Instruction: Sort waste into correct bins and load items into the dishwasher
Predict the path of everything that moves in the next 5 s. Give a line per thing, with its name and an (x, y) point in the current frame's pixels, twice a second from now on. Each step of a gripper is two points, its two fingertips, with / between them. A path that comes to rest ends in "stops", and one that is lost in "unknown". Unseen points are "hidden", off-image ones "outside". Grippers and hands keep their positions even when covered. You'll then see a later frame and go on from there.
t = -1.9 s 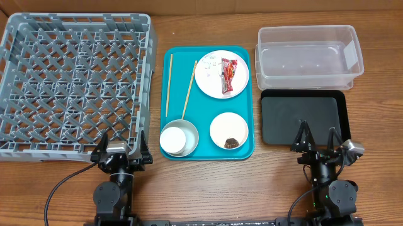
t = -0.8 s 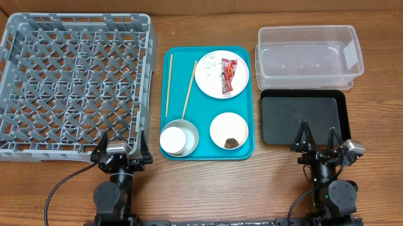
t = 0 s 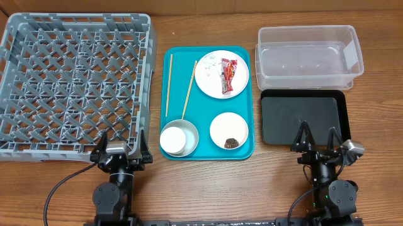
red snack wrapper: (228, 75) (228, 75) (228, 75) (228, 75) (228, 75) (228, 75) (228, 77) (228, 78) (240, 74) (271, 62) (288, 72)
robot's left gripper: (107, 133)/(141, 131) (122, 125)/(154, 130) (125, 112)/(159, 121) (136, 84)/(167, 88) (155, 96)/(180, 99) (127, 93)/(163, 109) (123, 85)/(162, 106) (126, 96)/(163, 114) (130, 110)/(165, 124) stops
robot's right gripper: (304, 123)/(331, 129) (302, 121)/(328, 124) (294, 117)/(326, 119) (251, 74)/(280, 77) (216, 79)/(233, 79) (228, 85)/(229, 85) (219, 74)/(240, 76) (220, 82)/(233, 83) (232, 83)/(232, 83) (276, 49)/(276, 49) (260, 51)/(269, 55)

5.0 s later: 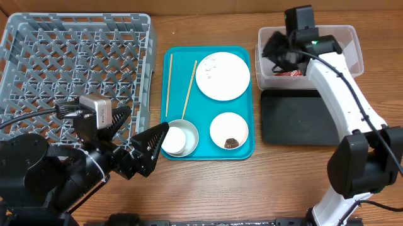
crumpled white napkin: (212, 65) (212, 65) (212, 65) (212, 65) (222, 53) hidden hidden (293, 62) stops
white cup: (173, 140) (173, 140) (173, 140) (173, 140) (173, 140) (173, 140) (173, 140) (173, 140) (173, 140) (177, 142) (190, 117)
robot's left gripper: (130, 110)/(165, 124) (130, 110)/(165, 124) (130, 110)/(165, 124) (130, 111)/(166, 125) (131, 111)/(166, 125) (131, 112)/(166, 125) (131, 112)/(166, 125) (131, 112)/(166, 125) (132, 115)/(167, 129) (76, 130)/(118, 118) (119, 106)/(149, 101)
robot's right gripper: (260, 51)/(269, 55) (209, 51)/(226, 50) (205, 69)/(223, 69) (215, 75)/(215, 75) (230, 47)/(230, 47) (282, 50)/(292, 52) (259, 70)/(275, 72) (212, 126)/(224, 124) (189, 135)/(201, 131) (190, 141)/(190, 141) (201, 122)/(201, 122)

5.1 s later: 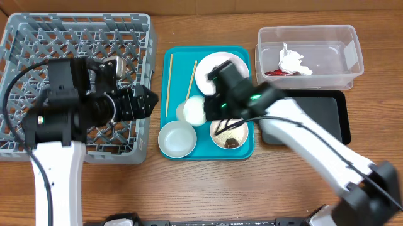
white cup: (193, 111) (187, 103) (184, 100) (184, 100) (185, 101) (171, 100) (105, 114) (70, 129) (74, 134) (75, 133) (74, 130)
robot's left gripper: (132, 101)/(158, 97) (159, 87)/(161, 89) (181, 96)/(179, 100) (184, 99)/(182, 102) (184, 99)/(183, 102) (172, 100)/(176, 101) (94, 123)/(105, 109) (56, 138)/(67, 120) (66, 143)/(77, 126) (69, 142)/(81, 124) (67, 138)/(79, 120)
robot's right gripper: (208, 109)/(208, 109) (201, 92)/(201, 92) (195, 95)/(195, 95) (195, 95)/(195, 93) (195, 93)/(196, 90) (208, 82)/(211, 77) (208, 125)/(218, 123) (204, 126)/(216, 123) stops

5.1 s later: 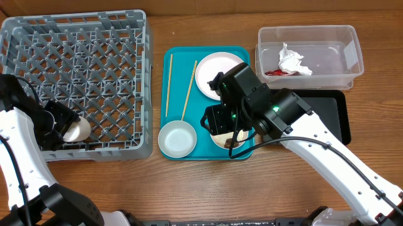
white cup: (74, 129) (82, 132) (88, 135) stops
small pinkish-white bowl: (229, 131) (229, 131) (229, 131) (229, 131) (229, 131) (234, 133) (239, 136) (248, 130) (257, 120) (270, 111) (285, 104)
brown food scrap: (231, 143) (231, 143) (231, 143) (231, 143) (231, 143) (235, 145) (239, 147) (248, 139) (259, 128) hidden hidden
white rice grains: (229, 134) (229, 134) (229, 134) (229, 134) (229, 134) (233, 136) (237, 138) (247, 132) (260, 122) (278, 119) (301, 122)
robot's left gripper: (67, 139)/(79, 121) (81, 143)/(95, 125) (79, 146)/(96, 123) (86, 108)/(109, 94) (124, 111)/(150, 109) (130, 111)/(163, 112) stops
robot's right gripper: (204, 125)/(216, 122) (204, 125)/(216, 122) (204, 125)/(215, 122) (207, 116)/(219, 115) (207, 120)/(219, 121) (211, 137)/(216, 137) (220, 137)/(221, 137) (227, 128)/(227, 128) (249, 103)/(249, 103) (261, 107)/(261, 107) (283, 97)/(283, 97)

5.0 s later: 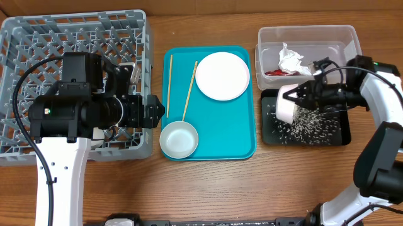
small pinkish-white bowl: (286, 104) (284, 103) (284, 102) (286, 102) (285, 103) (282, 107) (247, 117) (227, 123) stops
robot's left gripper: (130, 110)/(163, 111) (130, 109)/(163, 110) (130, 109)/(163, 110) (130, 109)/(163, 109) (130, 109)/(163, 110) (130, 108)/(163, 109) (127, 106)/(161, 107) (127, 103)/(160, 104) (129, 101)/(162, 102) (153, 86)/(181, 88) (180, 94)/(193, 95)
robot's right gripper: (283, 97)/(283, 97) (282, 94)/(282, 94) (285, 95)/(285, 95) (284, 96)/(284, 96) (283, 95)/(283, 96) (277, 103)/(277, 103) (226, 125)/(227, 125) (218, 127)/(219, 126) (220, 121)/(232, 120) (257, 94)/(280, 98) (259, 100)/(282, 104)

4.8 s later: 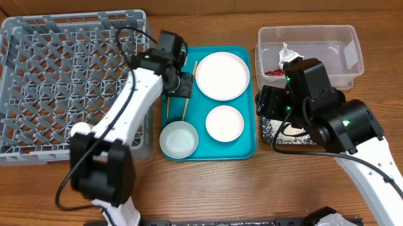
wooden chopstick: (190, 91) (190, 91) (185, 86) (171, 72) (158, 78) (145, 83) (135, 89) (133, 91) (133, 91) (133, 91) hidden
wooden chopstick: (169, 86) (169, 86) (169, 86) (169, 86) (169, 86) (169, 86) (169, 86) (169, 86) (170, 86) (172, 85) (164, 74)
robot's left gripper: (171, 89)/(189, 91) (184, 97)/(192, 98) (186, 99)/(187, 99) (166, 73)/(166, 73) (128, 75)/(128, 75) (127, 82)/(127, 82) (127, 78)/(138, 78) (161, 75)/(175, 76) (167, 92)/(175, 93) (174, 95)/(174, 95) (147, 72)/(148, 72)

